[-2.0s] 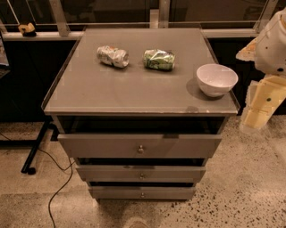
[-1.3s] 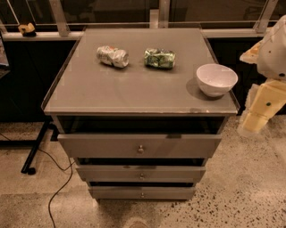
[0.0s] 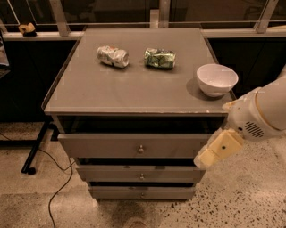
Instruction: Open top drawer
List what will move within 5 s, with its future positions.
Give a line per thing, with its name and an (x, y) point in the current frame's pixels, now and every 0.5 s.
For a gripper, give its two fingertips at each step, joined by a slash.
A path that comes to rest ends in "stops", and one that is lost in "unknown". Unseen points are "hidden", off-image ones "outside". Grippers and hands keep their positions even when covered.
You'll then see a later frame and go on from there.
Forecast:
yellow-fingered robot gripper: (198, 164)/(223, 107) (194, 167)/(225, 115) (191, 170)/(227, 124) (189, 172)/(226, 129) (187, 171)/(222, 128) (187, 173)/(221, 129) (184, 178)/(213, 134) (178, 176)/(203, 136) (174, 171)/(196, 139) (178, 160)/(186, 148) (181, 155)/(184, 151)

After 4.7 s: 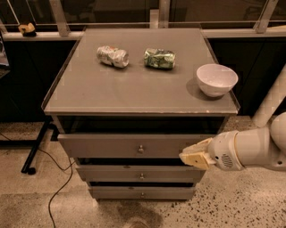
yellow-fingered robot gripper: (180, 156)/(184, 151) (181, 155)/(184, 150) (178, 151)/(180, 147) (172, 145)/(174, 142) (165, 140)/(167, 137) (166, 137)/(167, 134) (168, 129)/(169, 126) stops

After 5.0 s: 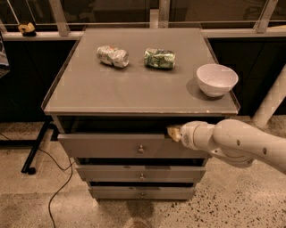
gray wooden drawer: (140, 129) (140, 129) (140, 130) (140, 131) (140, 132) (140, 133) (140, 134) (140, 135) (140, 136) (140, 141) (140, 146)
yellow-fingered robot gripper: (168, 130)/(169, 127) (168, 130)/(169, 127) (169, 131)/(171, 128) (172, 132)/(174, 129) (175, 134)/(177, 130) (176, 135)/(177, 132) (175, 136)/(176, 133) (174, 136)/(176, 133) (174, 137)/(176, 134) (178, 144)/(180, 141) (182, 151)/(184, 148)

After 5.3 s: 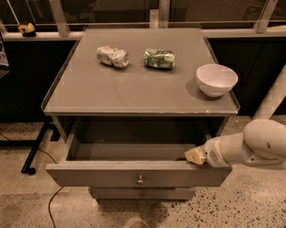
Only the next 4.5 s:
gray wooden drawer: (140, 149) (139, 155) (139, 156) (139, 165) (139, 166) (139, 167) stops
yellow-fingered robot gripper: (185, 156)/(186, 153) (189, 164)/(190, 161) (188, 166)/(189, 163) (191, 177)/(192, 174) (192, 179)/(193, 176) (193, 180)/(194, 177) (194, 182)/(196, 179) (196, 183)/(197, 180) (197, 184)/(198, 181) (204, 174)/(205, 171)

